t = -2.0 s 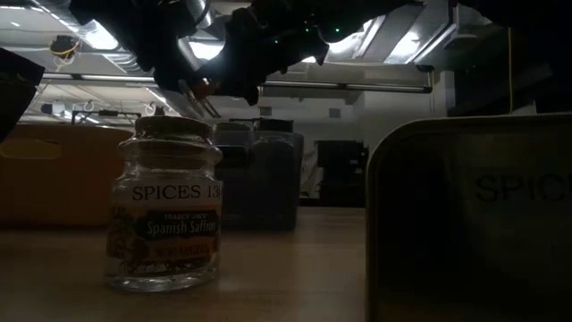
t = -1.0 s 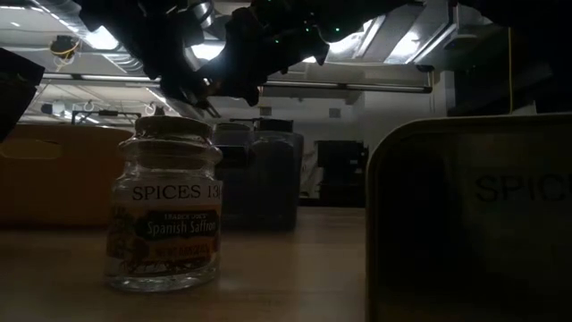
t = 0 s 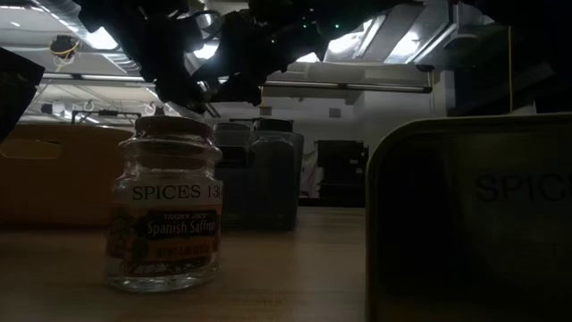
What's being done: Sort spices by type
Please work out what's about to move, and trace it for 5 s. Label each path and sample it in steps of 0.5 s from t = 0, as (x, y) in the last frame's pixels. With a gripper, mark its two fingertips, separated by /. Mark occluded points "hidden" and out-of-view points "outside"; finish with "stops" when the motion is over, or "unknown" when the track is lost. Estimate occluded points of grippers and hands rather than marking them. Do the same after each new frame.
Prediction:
orange plastic bin: (68, 175) (68, 175) (67, 175) (67, 175) (66, 175) (66, 175) (66, 175) (66, 175) (67, 171) (69, 162) (70, 152)
small clear spice bottle with orange cap: (195, 96) (170, 102) hidden hidden hidden hidden hidden hidden hidden hidden hidden
left gripper: (198, 113)/(204, 97) (157, 120)/(175, 109) (140, 139)/(159, 130) (122, 158)/(144, 150) (112, 171)/(134, 164) (112, 172)/(134, 165) (113, 172)/(135, 165) (122, 172)/(142, 165) (134, 167)/(153, 160) (146, 156)/(163, 148) (158, 145)/(174, 137)
right gripper: (191, 79)/(207, 100) (217, 73)/(228, 93) (202, 100)/(214, 115) (186, 127)/(200, 137) (176, 142)/(190, 149) (173, 140)/(187, 147) (167, 136)/(180, 143) (158, 130)/(170, 137) (156, 131)/(169, 139) (158, 136)/(172, 144) (160, 140)/(175, 149)

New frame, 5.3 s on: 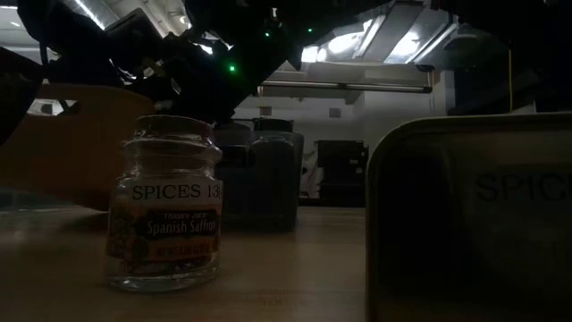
dark spice pouch: (11, 97) (11, 97) (12, 98) (13, 98) (13, 98) (13, 98) (13, 98) (13, 98) (11, 96) (6, 91) (2, 86)
orange plastic bin: (71, 147) (71, 157) (70, 168) (70, 174) stops
left gripper: (165, 139)/(181, 130) (173, 130)/(187, 123) (181, 121)/(193, 117) (179, 96)/(195, 87) (137, 59)/(161, 40) (76, 57)/(99, 38) (47, 80)/(61, 61) (18, 103)/(23, 84) (0, 117)/(1, 98) (0, 119)/(4, 98) (0, 121)/(7, 98)
right gripper: (161, 143)/(177, 152) (179, 116)/(193, 123) (198, 88)/(210, 94) (246, 47)/(255, 53) (300, 11)/(307, 18) outside outside outside outside outside outside

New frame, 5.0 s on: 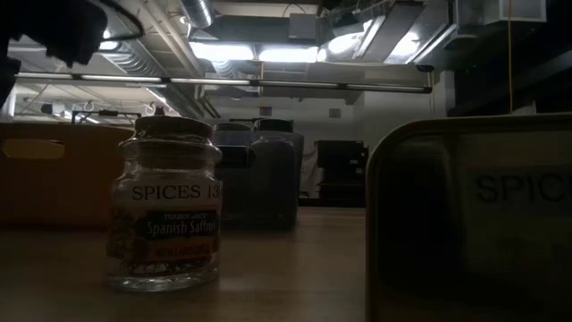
dark spice pouch: (2, 86) (8, 112) (8, 112) (11, 115) (12, 120) (13, 118) (13, 116) (13, 115) (13, 115) (12, 113) (12, 119)
left gripper: (0, 121)/(7, 98) (0, 143)/(8, 125) (0, 145)/(9, 127) (0, 152)/(9, 134) (0, 164)/(9, 146) (0, 149)/(11, 133) (0, 129)/(13, 115) (0, 126)/(10, 112) (0, 134)/(5, 120) (0, 148)/(4, 134) (0, 163)/(11, 149)

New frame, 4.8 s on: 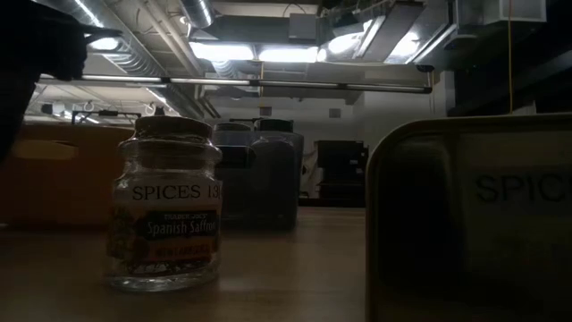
dark spice pouch: (9, 112) (16, 130) (8, 85) (10, 55) (23, 80) (36, 113) (43, 132) (47, 145) (51, 148) (62, 153) (71, 156)
left gripper: (0, 161)/(7, 148) (0, 165)/(18, 152) (5, 123)/(24, 115) (9, 85)/(29, 81) (12, 89)/(33, 84) (19, 117)/(39, 112) (23, 140)/(43, 136) (25, 157)/(45, 154) (30, 161)/(49, 157) (42, 164)/(60, 161) (54, 164)/(73, 160)

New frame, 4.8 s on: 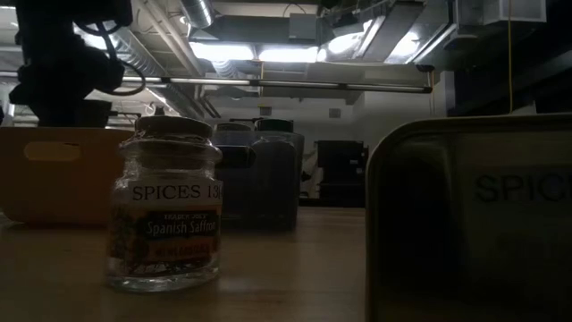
glass saffron jar with cork lid: (165, 204) (165, 204) (165, 204) (165, 204) (165, 204) (165, 204) (165, 204) (165, 204) (162, 201) (119, 116) (107, 50)
dark spice pouch: (73, 154) (67, 160) stops
left gripper: (55, 161)/(73, 157) (53, 167)/(72, 164) (41, 162)/(66, 158) (37, 126)/(65, 105) (44, 71)/(69, 57) (49, 55)/(77, 49) (50, 67)/(79, 62) (48, 76)/(75, 77) (48, 76)/(75, 77) (48, 76)/(75, 77) (68, 52)/(92, 48)
right gripper: outside outside outside outside outside outside (169, 50)/(169, 103) (159, 103)/(147, 147) (162, 181)/(131, 202) (124, 104)/(93, 108) (111, 47)/(83, 45)

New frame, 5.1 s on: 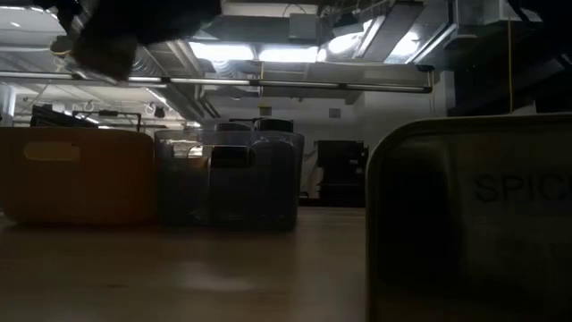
glass saffron jar with cork lid: (109, 43) (139, 100) (154, 143) (165, 167) (167, 171) (176, 178) (184, 185) stops
left gripper: (73, 46)/(97, 41) (86, 55)/(113, 39) (86, 55)/(114, 39) (87, 55)/(114, 39) (87, 54)/(116, 38) (88, 48)/(123, 32) (89, 42)/(130, 25) (90, 43)/(130, 26) (91, 44)/(130, 27) (117, 32)/(150, 8) (148, 23)/(163, 19)
right gripper: (112, 43)/(85, 40) (139, 104)/(116, 109) (145, 141)/(121, 141) (156, 163)/(135, 165) (158, 166)/(134, 167) (165, 169)/(134, 169) (172, 172)/(134, 170) (166, 106)/(150, 117) (161, 41)/(167, 64) (238, 12)/(240, 31) outside

